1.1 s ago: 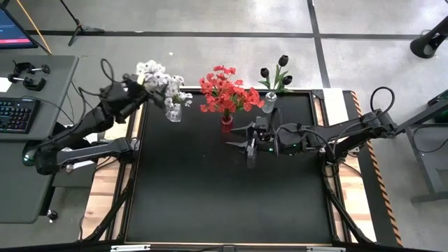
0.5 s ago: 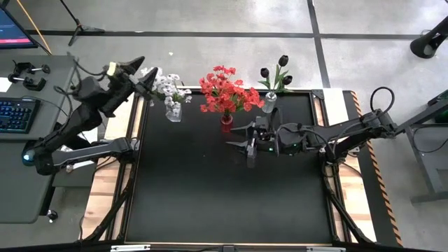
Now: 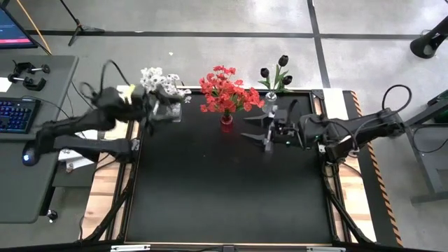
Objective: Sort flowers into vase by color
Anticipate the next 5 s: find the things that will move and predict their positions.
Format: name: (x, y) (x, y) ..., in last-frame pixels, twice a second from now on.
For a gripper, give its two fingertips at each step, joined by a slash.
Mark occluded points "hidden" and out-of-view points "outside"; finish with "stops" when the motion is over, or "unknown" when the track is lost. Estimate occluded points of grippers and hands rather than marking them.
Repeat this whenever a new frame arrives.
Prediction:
left gripper: (184, 99)/(177, 118) (176, 118)/(171, 138) (169, 123)/(165, 140) (174, 130)/(171, 143) (178, 134)/(176, 146) (177, 135)/(176, 146) (176, 136)/(175, 147) (176, 136)/(175, 147) (176, 136)/(175, 148) (177, 137)/(175, 151) (178, 138)/(175, 154)
right gripper: (243, 118)/(240, 134) (254, 130)/(250, 144) (262, 158)/(262, 160) (269, 156)/(269, 157) (274, 151)/(274, 153) (275, 151)/(275, 152) (274, 152)/(274, 154) (280, 147)/(280, 149) stops

